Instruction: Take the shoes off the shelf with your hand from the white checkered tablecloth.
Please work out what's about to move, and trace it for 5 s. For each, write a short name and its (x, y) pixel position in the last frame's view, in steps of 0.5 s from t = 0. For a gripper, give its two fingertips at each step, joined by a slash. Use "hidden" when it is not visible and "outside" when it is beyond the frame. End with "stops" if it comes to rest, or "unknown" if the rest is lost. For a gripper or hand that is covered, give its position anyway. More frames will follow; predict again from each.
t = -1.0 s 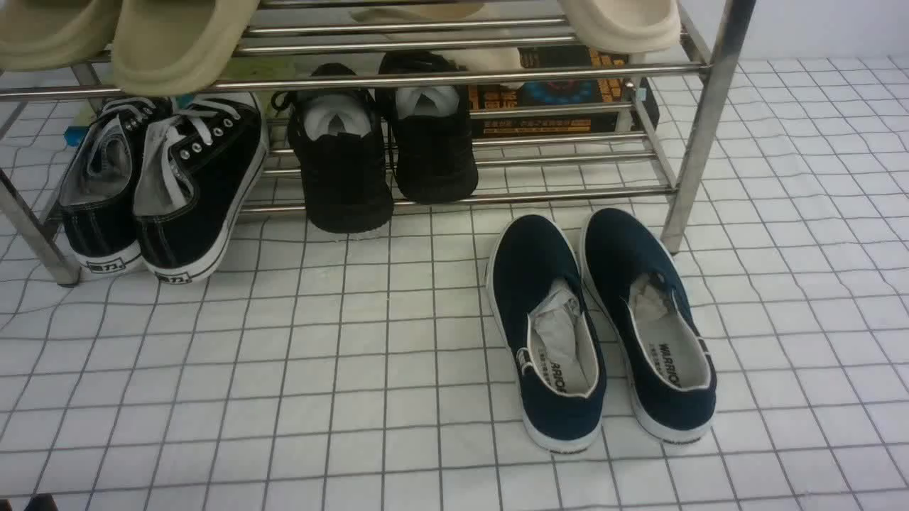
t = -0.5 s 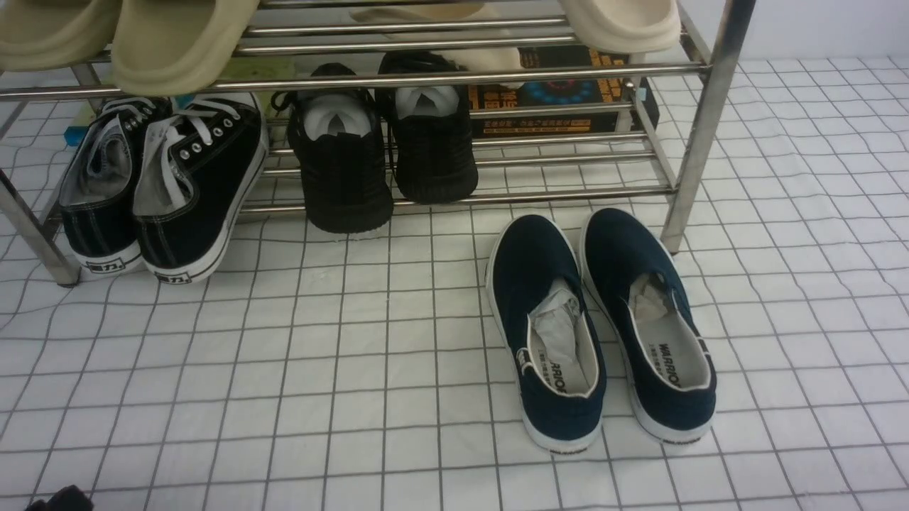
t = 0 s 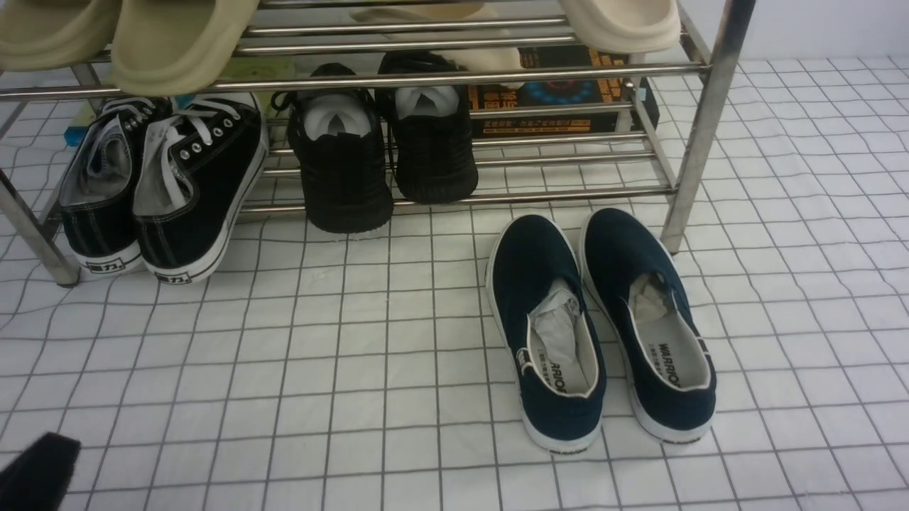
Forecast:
black canvas sneaker with white laces: (108, 185) (108, 185) (108, 185) (108, 185) (106, 185) (105, 186) (48, 204) (48, 337) (55, 391) stops
robot's left gripper: (61, 479)/(65, 457) outside (10, 248)/(12, 247) (49, 214)/(54, 211) (25, 186)/(63, 162) (73, 217)/(86, 208) outside outside outside (85, 231)/(86, 231) (136, 207)/(172, 189)

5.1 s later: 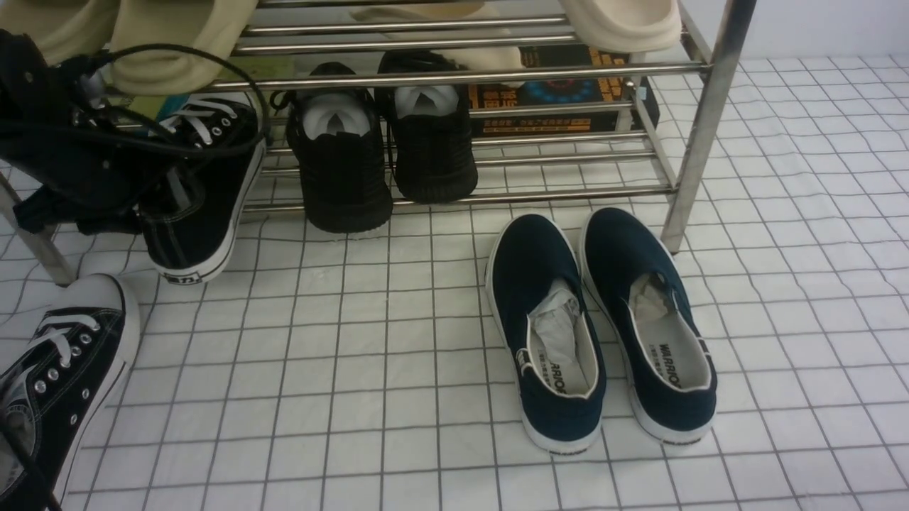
black canvas sneaker with white laces: (200, 186) (176, 246) (161, 346) (165, 363) (170, 379) (173, 389) stops
robot's left gripper: (144, 223)/(177, 207) (106, 278)/(109, 277) (97, 391)/(101, 390) (72, 407)/(114, 393) (33, 417)/(34, 417) (26, 441)/(26, 441) (50, 436)/(53, 436) (44, 503)/(48, 502) outside stops

